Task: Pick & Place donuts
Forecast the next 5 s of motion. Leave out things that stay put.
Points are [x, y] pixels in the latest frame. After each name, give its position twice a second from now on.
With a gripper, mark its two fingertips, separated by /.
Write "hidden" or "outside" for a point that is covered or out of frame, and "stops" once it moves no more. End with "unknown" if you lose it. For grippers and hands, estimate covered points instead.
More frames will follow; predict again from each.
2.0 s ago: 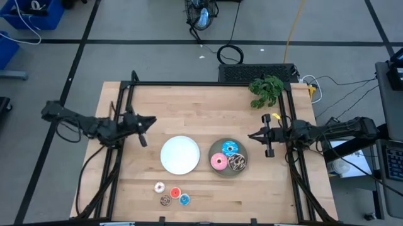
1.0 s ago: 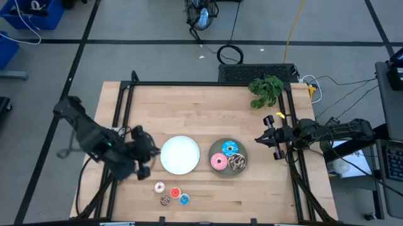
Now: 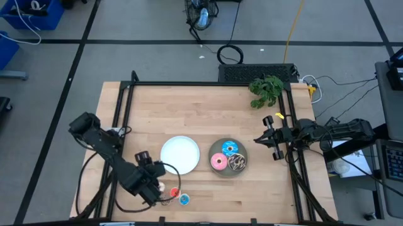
robot's left gripper: [152, 164]/[156, 176] [149, 167]/[153, 179] [155, 171]/[159, 184] [155, 174]/[158, 186] [156, 175]/[159, 187] [159, 180]/[160, 187] [162, 183]/[162, 184] [172, 151]/[172, 152] [181, 141]/[181, 142] [177, 143]/[177, 144] [177, 141]/[178, 147]

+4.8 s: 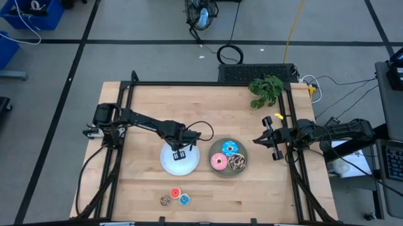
robot's left gripper: [177, 143]/[178, 145] [179, 138]/[181, 147] [180, 139]/[181, 148] [180, 139]/[181, 149] [172, 154]/[172, 157] [166, 164]/[166, 165] [168, 166]/[168, 169] [171, 167]/[171, 176] [172, 187]/[172, 195] [167, 195]/[167, 204] [165, 193]/[165, 202]

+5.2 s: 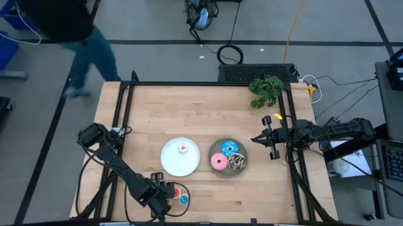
robot's left gripper: [164, 192]/[164, 201] [166, 192]/[166, 201] [166, 194]/[166, 203] [161, 199]/[161, 199] [159, 176]/[159, 176] [163, 157]/[163, 157] [170, 155]/[170, 156] [171, 157]/[171, 157] [174, 149]/[176, 157] [177, 157]/[178, 164] [181, 169]/[181, 170]

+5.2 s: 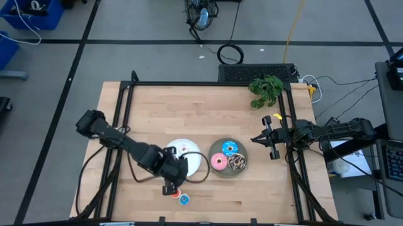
robot's left gripper: [180, 174]/[180, 174] [182, 189]/[181, 192] [183, 188]/[180, 198] [179, 184]/[176, 194] [179, 186]/[176, 195] [176, 191]/[175, 195] [180, 190]/[180, 190] [181, 165]/[181, 165] [183, 163]/[183, 163] [182, 161]/[181, 166] [183, 157]/[181, 167]

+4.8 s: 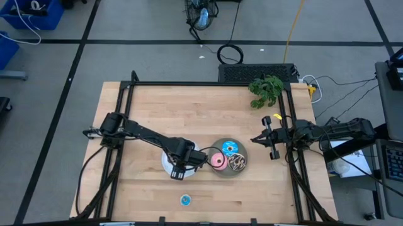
robot's left gripper: [183, 159]/[181, 168] [184, 156]/[181, 166] [182, 158]/[181, 164] [183, 163]/[182, 166] [187, 155]/[187, 168] [185, 154]/[187, 165] [184, 150]/[187, 162] [183, 153]/[187, 164] [184, 154]/[187, 166] [189, 152]/[191, 164] [191, 152]/[193, 164]
robot's right gripper: [251, 140]/[251, 140] [251, 140]/[251, 140] [251, 140]/[251, 140] [251, 140]/[251, 140] [249, 143]/[249, 143] [232, 158]/[232, 158] [214, 169]/[214, 169] [198, 171]/[198, 171] [195, 168]/[195, 168] [193, 163]/[193, 163] [194, 163]/[194, 163]

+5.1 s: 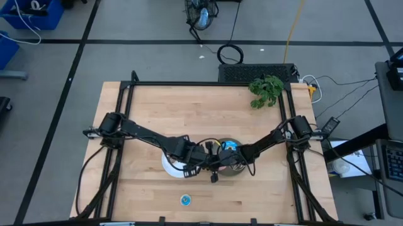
robot's left gripper: [191, 150]/[193, 163] [188, 148]/[191, 160] [179, 151]/[181, 163] [179, 163]/[181, 176] [176, 162]/[179, 174] [175, 165]/[177, 176] [176, 171]/[176, 171] [180, 168]/[180, 168] [193, 175]/[193, 176] [193, 177]/[193, 178] [197, 173]/[197, 174]
robot's right gripper: [194, 164]/[194, 164] [195, 164]/[195, 164] [195, 164]/[195, 164] [195, 166]/[195, 166] [196, 166]/[196, 166] [197, 168]/[197, 168] [196, 168]/[196, 168] [196, 167]/[196, 167] [201, 171]/[201, 171] [201, 176]/[200, 172] [200, 178]/[198, 174]

